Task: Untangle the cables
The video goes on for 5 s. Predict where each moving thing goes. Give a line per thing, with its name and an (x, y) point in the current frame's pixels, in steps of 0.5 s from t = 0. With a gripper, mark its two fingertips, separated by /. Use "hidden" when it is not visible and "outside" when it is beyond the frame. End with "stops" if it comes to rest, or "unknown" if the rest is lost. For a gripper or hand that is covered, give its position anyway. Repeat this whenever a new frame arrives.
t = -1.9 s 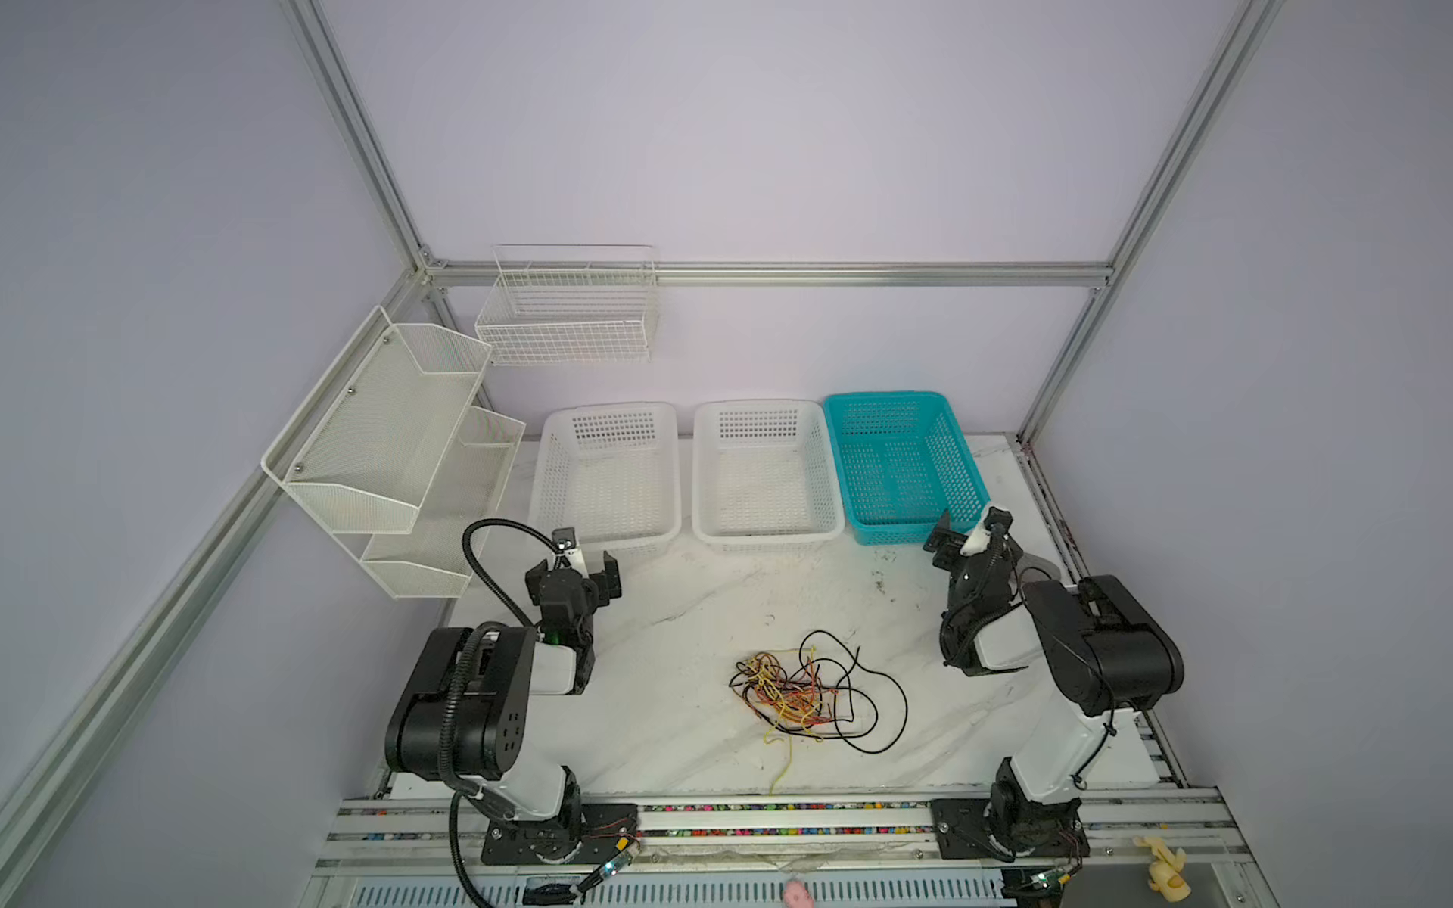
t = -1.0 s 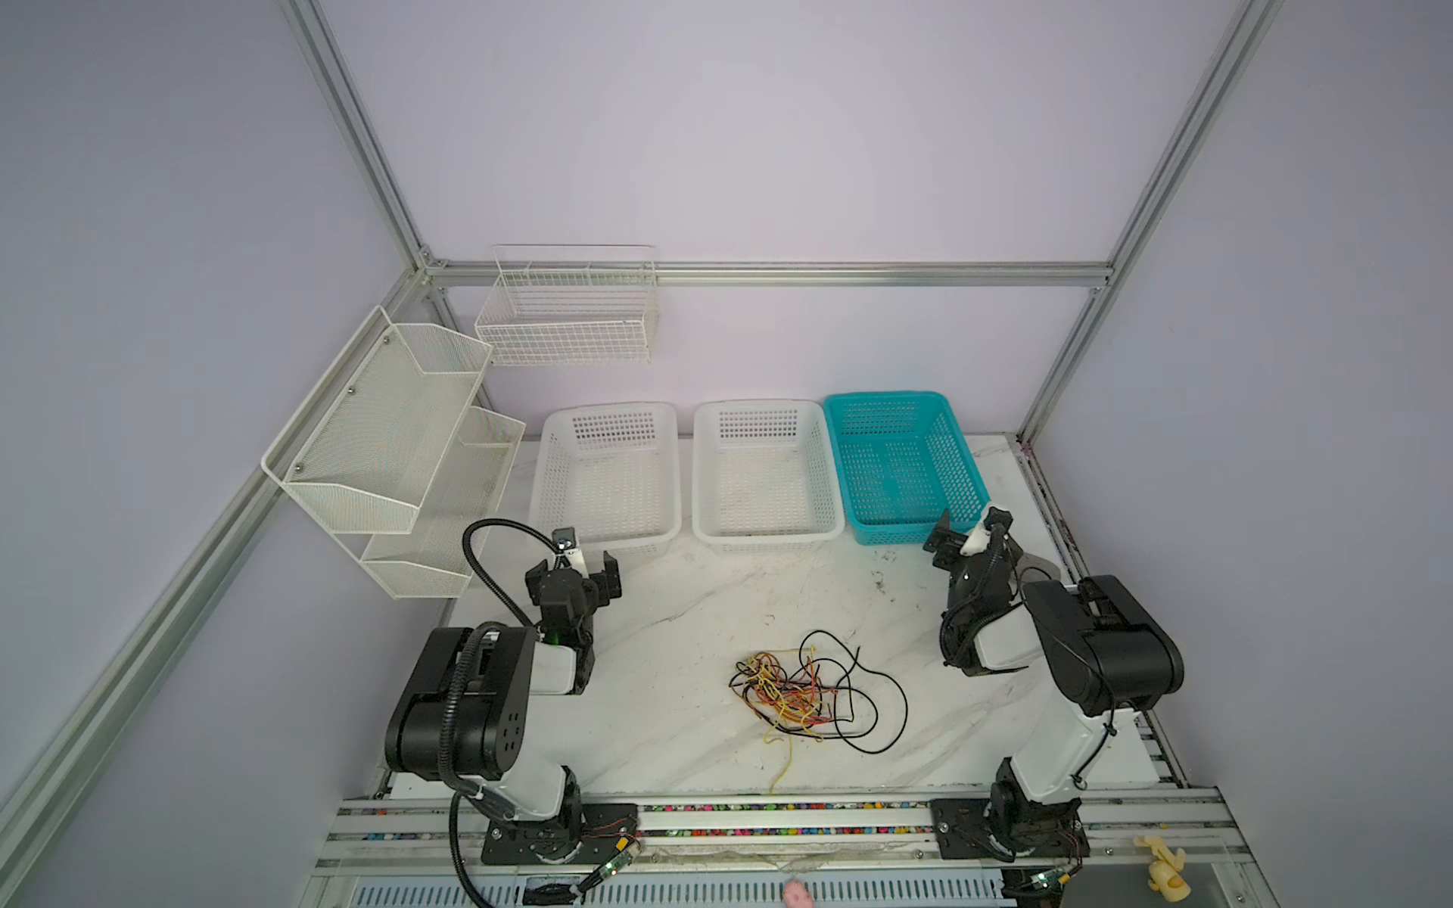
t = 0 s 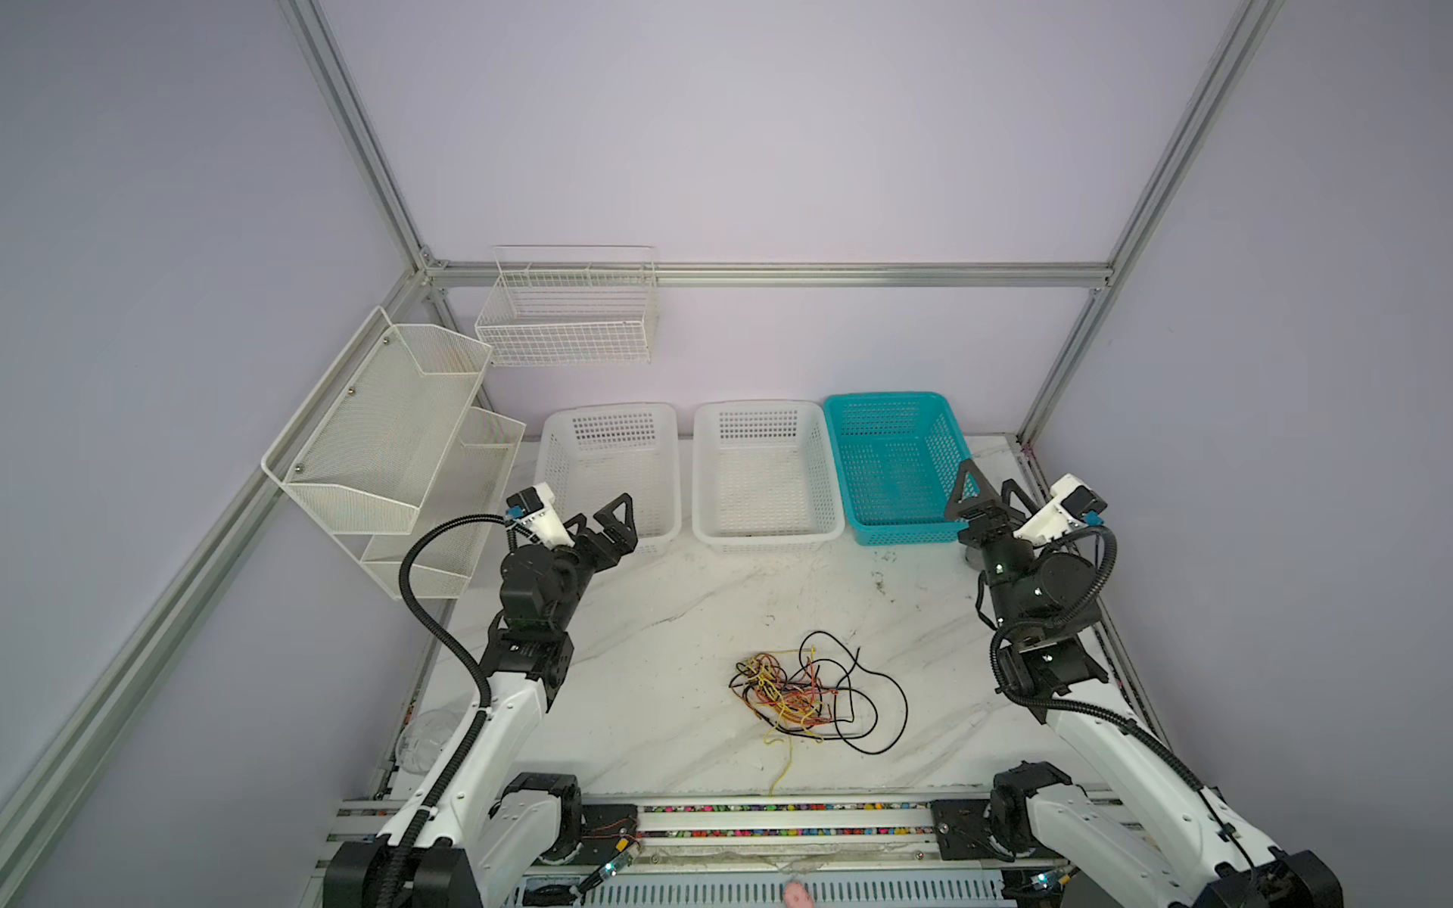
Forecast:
black cable: (790, 692) (790, 692) (790, 692) (790, 692) (790, 692) (790, 692) (796, 648) (786, 620) (778, 630) (772, 647) (772, 649)
black cable: (810, 692) (810, 692) (810, 692) (810, 692) (810, 692) (810, 692) (809, 652) (799, 626) (788, 638) (785, 652) (785, 654)
red cable: (788, 692) (788, 692) (788, 692) (788, 692) (788, 692) (788, 692) (790, 648) (781, 625) (775, 638) (770, 653) (770, 651)
yellow cable: (779, 699) (779, 699) (779, 699) (779, 699) (779, 699) (779, 699) (782, 655) (774, 628) (772, 639) (772, 656) (772, 658)
robot's left gripper: (585, 515)/(628, 497) (604, 559)/(640, 531) (645, 590)/(685, 569) (675, 619)/(719, 605) (692, 636)/(740, 628) (710, 646)/(758, 641) (728, 658)/(775, 656) (731, 670)/(779, 669) (726, 666)/(771, 669) (718, 663)/(757, 667) (717, 677)/(759, 675)
robot's right gripper: (965, 462)/(1005, 481) (876, 522)/(917, 533) (838, 599)/(875, 599) (848, 651)/(880, 652) (836, 678)/(864, 678) (825, 687)/(828, 686) (794, 628)/(796, 627) (777, 580)/(779, 580) (776, 584)/(777, 583) (765, 599)/(767, 598) (753, 616)/(755, 615)

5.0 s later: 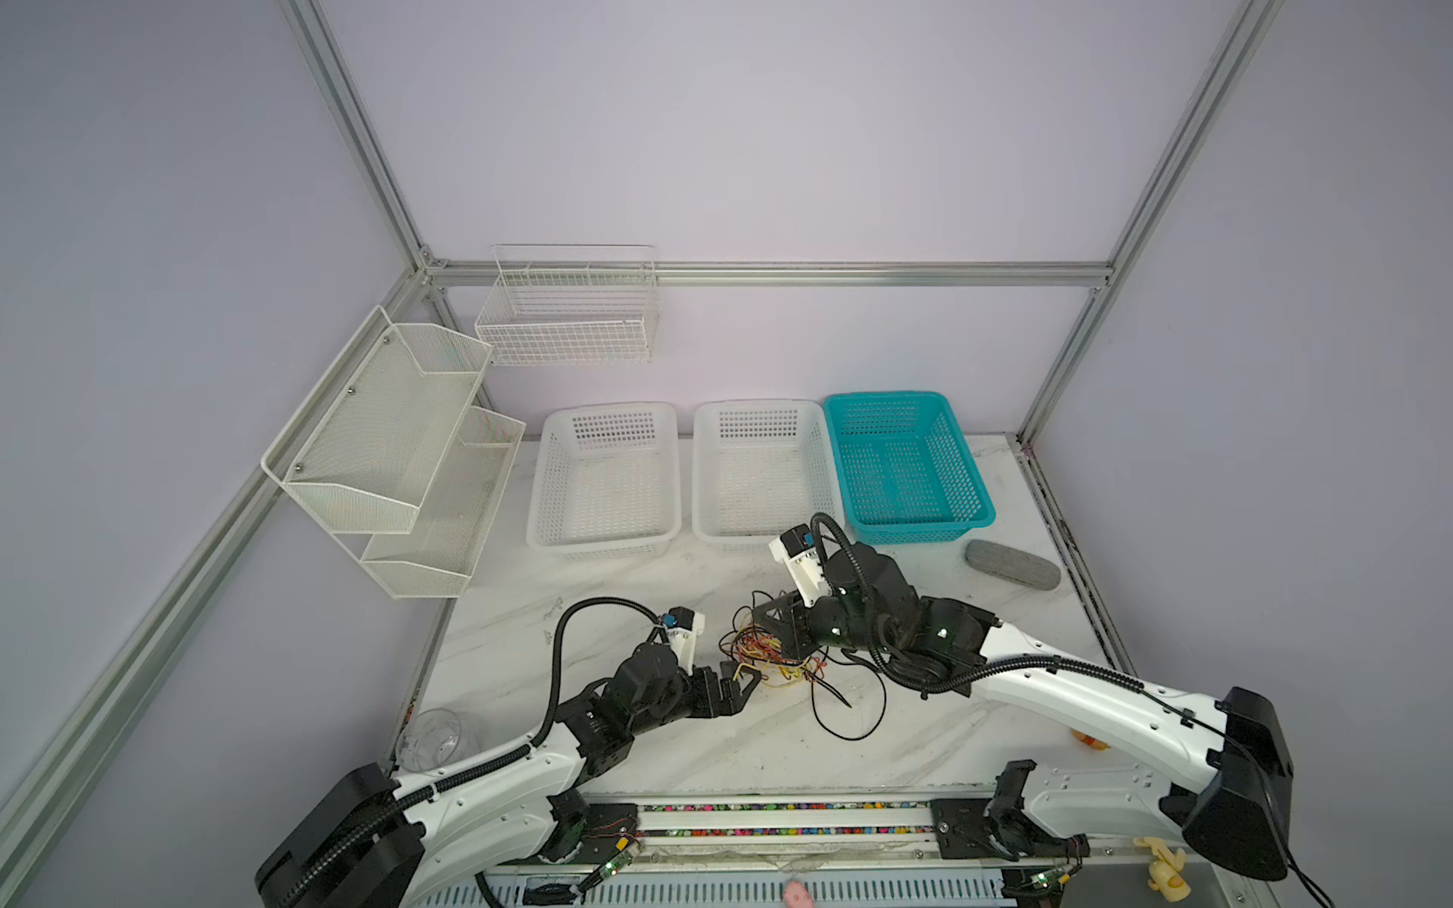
black cable: (772, 649) (781, 658) (784, 658) (787, 660) (797, 662) (806, 625) (817, 579) (872, 533) (883, 506) (847, 533) (806, 484)
black cable: (785, 654) (790, 665) (791, 667) (794, 669) (796, 686) (791, 683) (781, 670) (761, 674) stops
red cable: (770, 651) (776, 656) (779, 657) (784, 661) (791, 668) (787, 651) (767, 642) (742, 656) stops
yellow cable: (772, 658) (774, 663) (777, 664) (782, 668) (787, 671) (780, 665) (765, 654) (738, 665) stops
robot's left gripper: (717, 677)/(759, 675) (721, 655)/(761, 653) (736, 638)/(772, 636) (763, 650)/(781, 646) (775, 656)/(777, 656) (761, 657)/(763, 657) (742, 652)/(744, 652) (721, 660)/(723, 660) stops
robot's right gripper: (753, 616)/(755, 615) (758, 631)/(759, 631) (763, 635)/(764, 634) (761, 632)/(762, 632) (771, 625)/(772, 624) (797, 568)/(798, 567) (836, 513)/(837, 512) (923, 443)/(925, 442) (957, 435)/(959, 434) (873, 443)/(875, 442) (831, 392)/(833, 391)

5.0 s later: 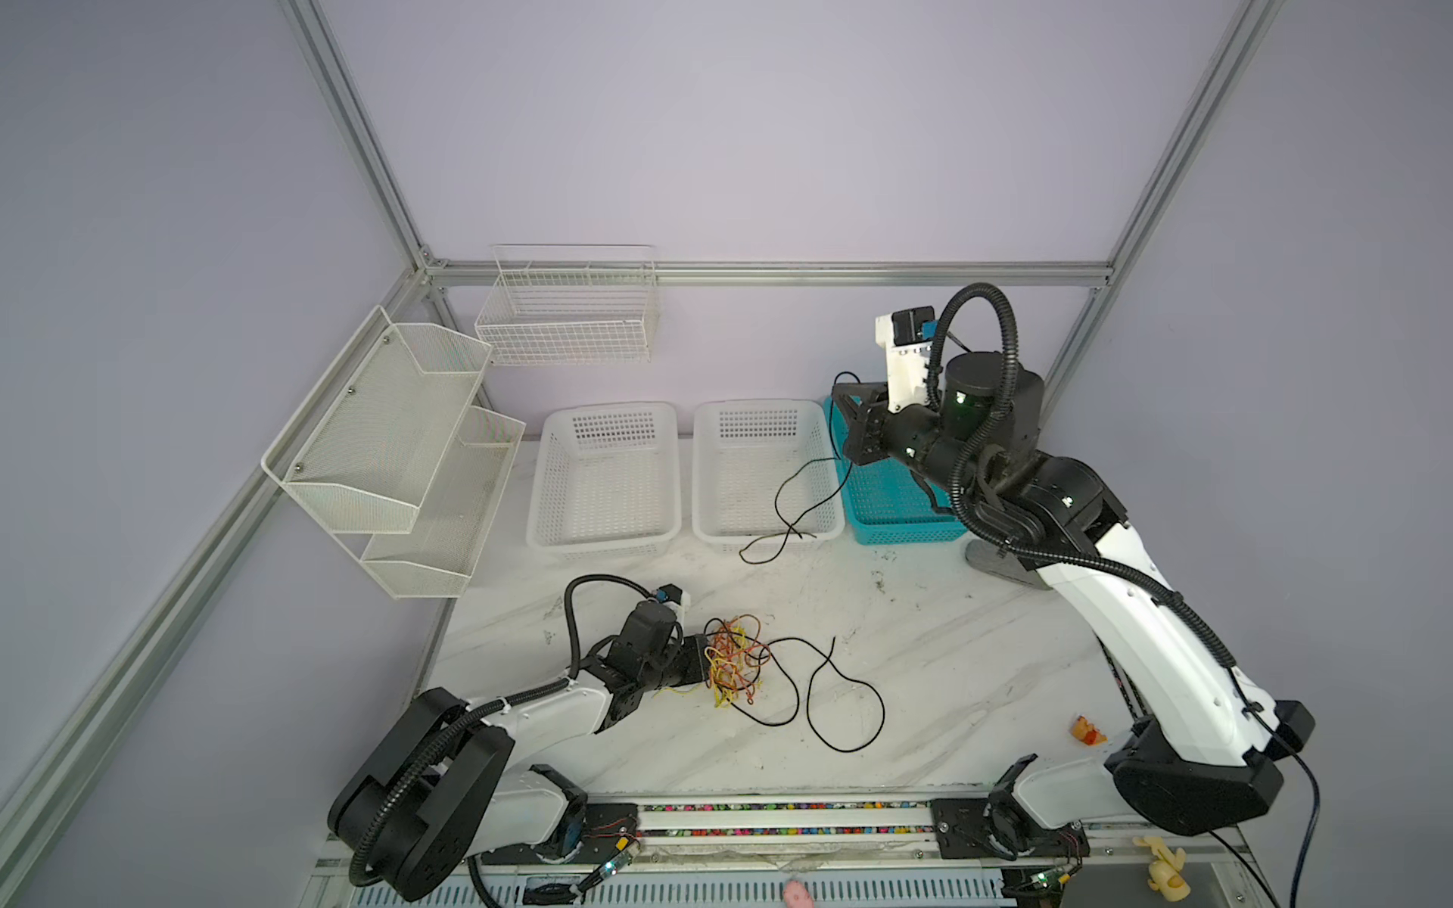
black cable: (806, 484) (770, 449) (767, 464) (763, 478) (766, 484) (771, 488) stops
black cable: (831, 692) (829, 690) (825, 688) (820, 686) (820, 686) (820, 686) (820, 686) (820, 686) (818, 685) (812, 683) (809, 673)
robot's right gripper: (830, 392)/(833, 391) (780, 342)/(782, 342) (766, 370)/(767, 370) (766, 436)/(767, 436) (769, 486)/(774, 487) (769, 475)/(785, 476) (802, 515)/(829, 514) (832, 650)/(863, 652) (845, 699)/(877, 704) (838, 710)/(856, 713) (840, 712)/(842, 712)

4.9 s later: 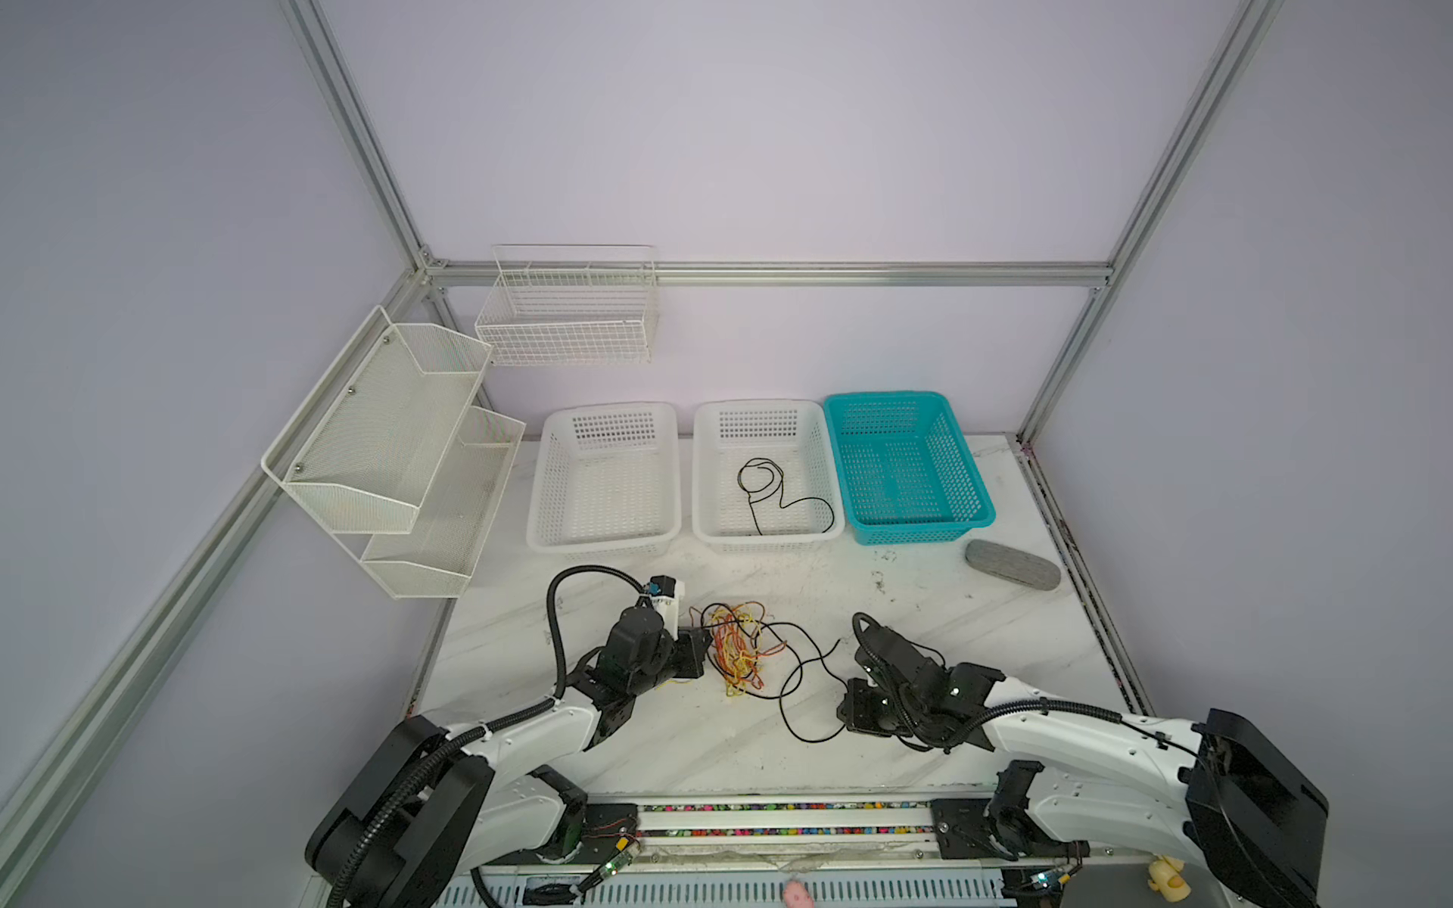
black cable: (810, 681) (804, 640) (838, 529) (822, 486) (776, 449) (767, 460) (757, 471) (747, 481) (749, 497) stops
robot's right gripper: (838, 713)/(846, 714) (837, 645)/(839, 645) (874, 523)/(876, 523) (867, 473)/(869, 473) (801, 433)/(803, 433) (783, 405)/(785, 405) (772, 449)/(774, 449) (775, 492)/(777, 492) (777, 493)/(795, 493) (788, 499)/(811, 499) (785, 614)/(810, 607)

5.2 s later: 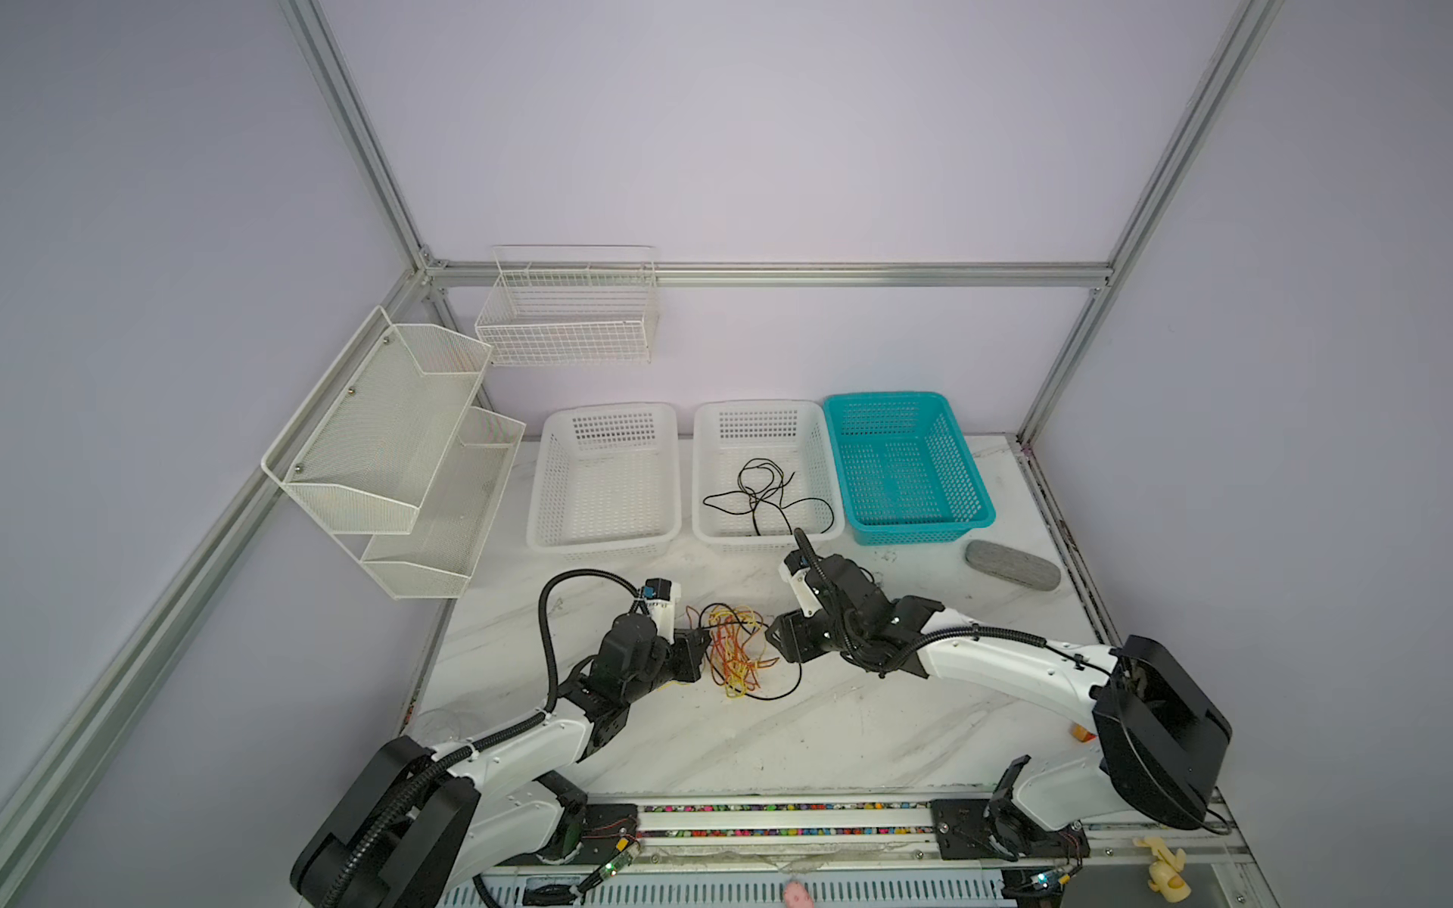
black cable: (751, 651) (751, 651) (751, 651) (752, 642) (770, 600) (794, 575) (816, 536) (838, 496) (830, 464) (794, 424) (795, 370)
red cable: (736, 647) (736, 647) (736, 647) (734, 643) (728, 622) (728, 607) (733, 609) stops
yellow cable: (733, 651) (733, 651) (733, 651) (734, 649) (735, 633) (733, 615) (740, 623) (748, 632) stops
robot's left gripper: (708, 634)/(709, 634) (708, 634)/(710, 634) (708, 635)/(710, 635) (708, 635)/(709, 635) (708, 635)/(710, 635) (708, 631)/(718, 632) (697, 632)/(717, 633) (692, 637)/(717, 637) (685, 637)/(720, 638) stops
robot's right gripper: (769, 633)/(794, 624) (773, 646)/(798, 636) (769, 652)/(787, 644) (786, 629)/(788, 628) (823, 566)/(825, 565) (838, 542)/(841, 541) (857, 494)/(859, 494) (879, 444)/(881, 443) (866, 396)/(869, 395) (844, 337)/(847, 336) (832, 284)/(835, 284)

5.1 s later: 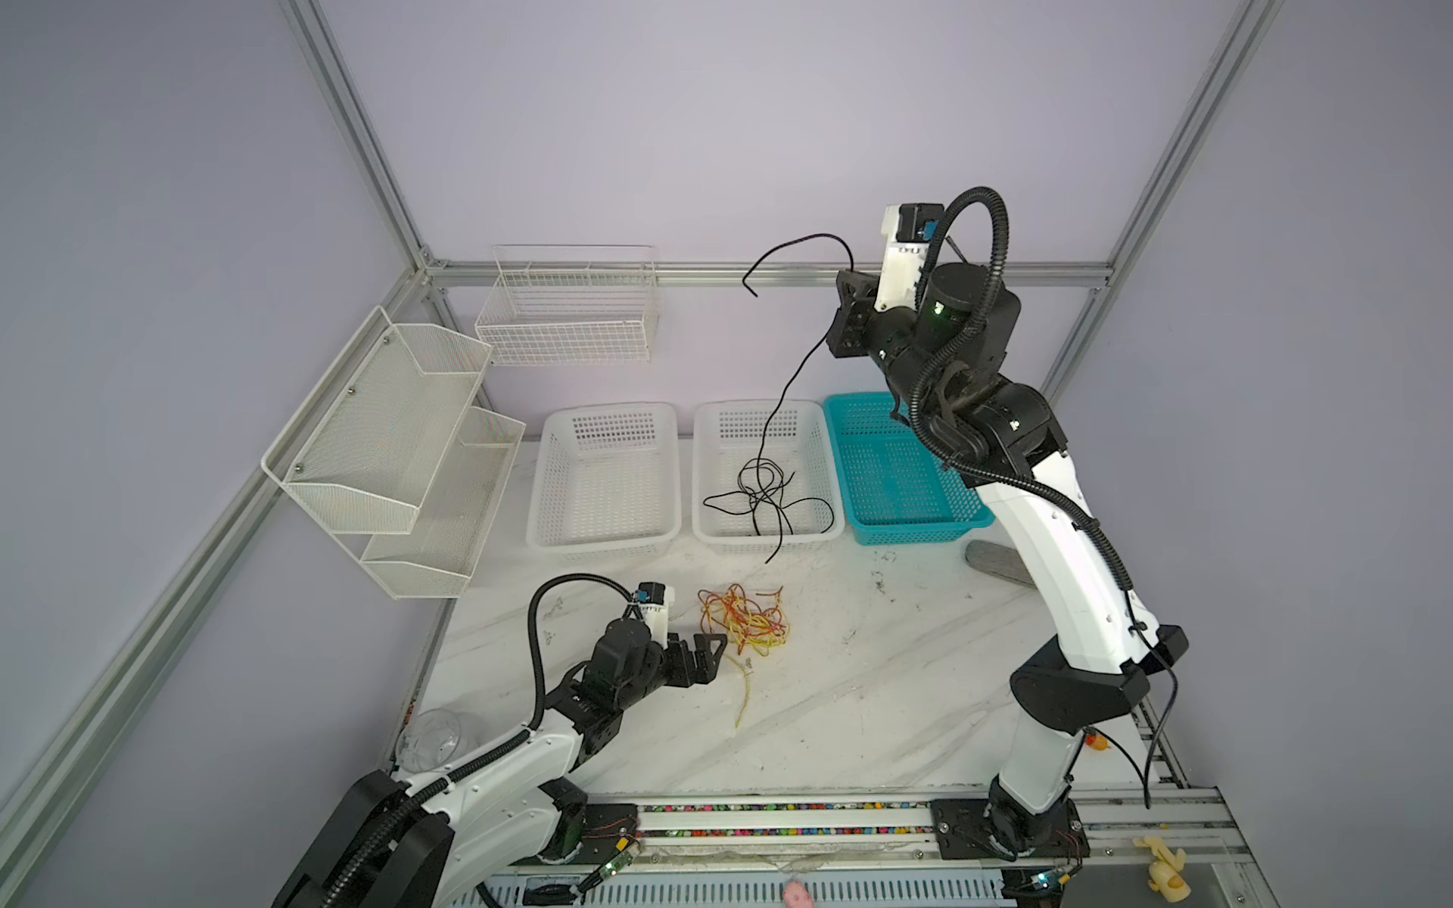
black cable: (797, 359) (774, 347) (774, 375) (770, 420) (761, 460) (754, 491) stops
robot's right gripper: (836, 276)/(839, 276) (818, 269)/(821, 268) (810, 302)/(813, 302) (804, 350)/(806, 350) (808, 399)/(810, 399) (798, 483)/(800, 483) (772, 494)/(779, 492) (764, 488)/(788, 482) (778, 574)/(803, 566) (776, 605)/(797, 601) (772, 614)/(777, 613)

